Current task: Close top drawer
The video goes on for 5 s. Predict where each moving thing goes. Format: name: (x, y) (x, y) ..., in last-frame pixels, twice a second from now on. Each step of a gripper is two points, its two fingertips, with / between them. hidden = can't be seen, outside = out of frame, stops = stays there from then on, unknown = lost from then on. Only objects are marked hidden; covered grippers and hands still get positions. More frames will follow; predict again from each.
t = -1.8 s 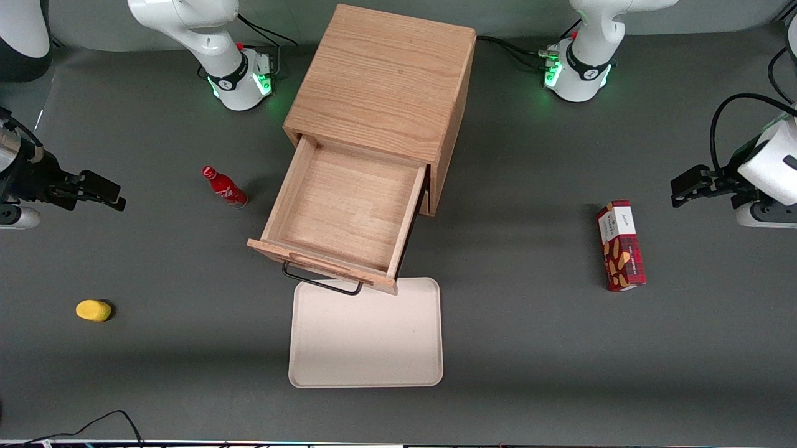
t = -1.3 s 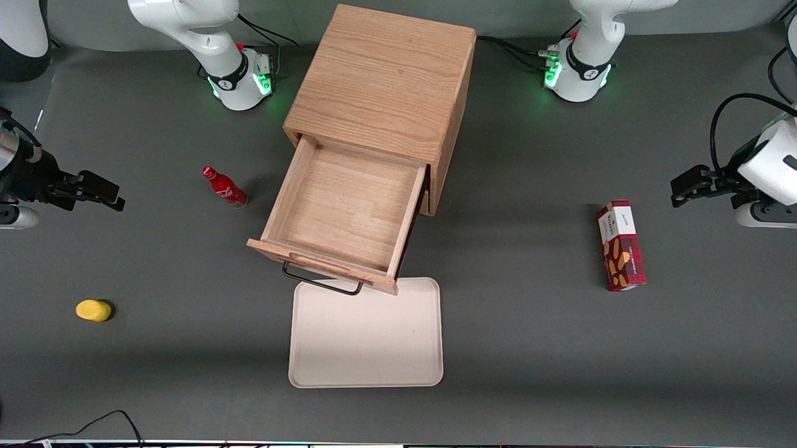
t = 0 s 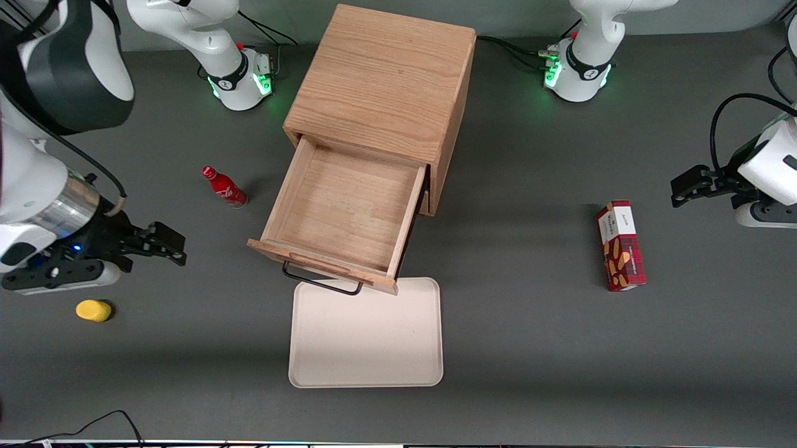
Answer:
gripper: (133, 267)/(182, 260) (186, 288)/(233, 278) (197, 295)/(243, 269) (227, 307)/(266, 271) (235, 311)/(271, 273) (259, 308)/(289, 271) (274, 307)/(301, 269) (292, 302)/(317, 266) (293, 300)/(317, 263) (284, 300)/(308, 262) (286, 302)/(308, 264)

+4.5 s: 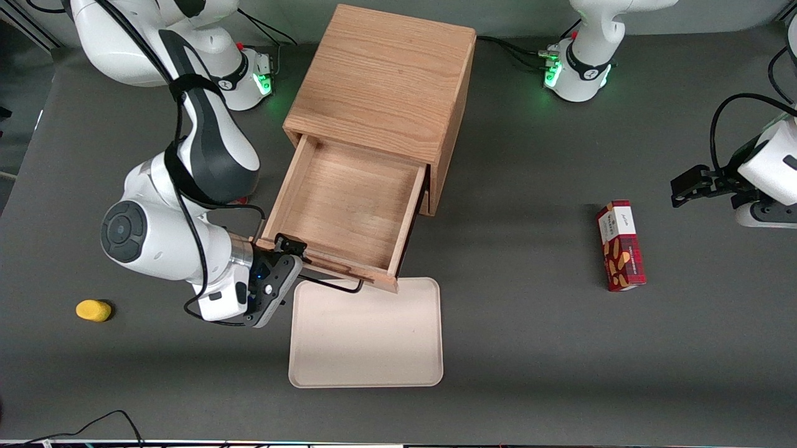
gripper: (284, 300)/(308, 262) (286, 303)/(307, 264) (284, 307)/(306, 270) (287, 310)/(308, 273) (291, 311)/(312, 274) (295, 313)/(316, 277) (301, 314)/(321, 278) stops

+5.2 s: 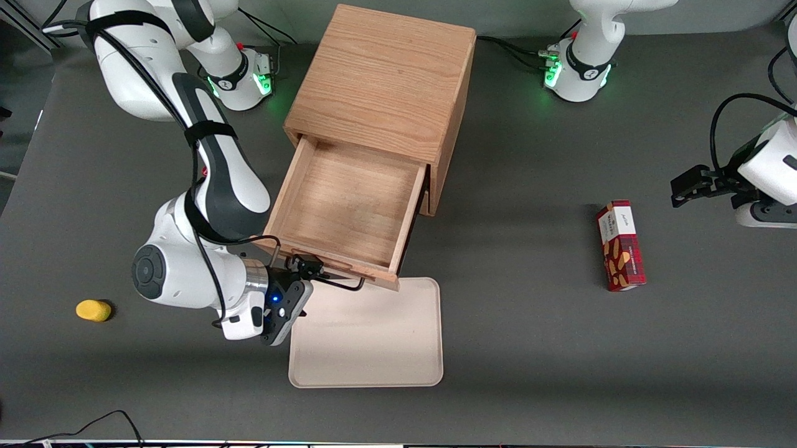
wooden top drawer: (346, 208) (349, 199) (352, 190) (354, 187) (355, 183) (356, 179) (357, 174) (359, 170) (361, 164) (364, 157) (366, 150)
gripper: (305, 312)/(327, 277) (313, 299)/(334, 266) (317, 286)/(339, 254) (319, 279)/(341, 247) (320, 271)/(343, 240) (318, 271)/(340, 238) (320, 268)/(342, 234) (324, 262)/(344, 228) (328, 259)/(347, 224) (336, 251)/(354, 216) (344, 241)/(362, 206)

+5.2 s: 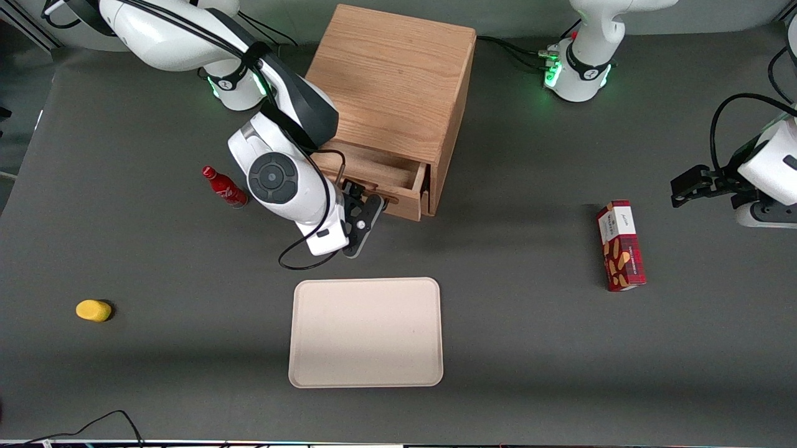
wooden top drawer: (367, 147) (370, 139) (372, 131) (375, 124) stops
gripper: (342, 240)/(360, 205) (342, 231)/(359, 196) (344, 221)/(362, 187) (348, 211)/(365, 177) (347, 210)/(365, 177) (344, 207)/(363, 174) (340, 201)/(360, 167) (315, 185)/(339, 148) (210, 177)/(259, 156) (85, 195)/(139, 193) (91, 202)/(139, 202)

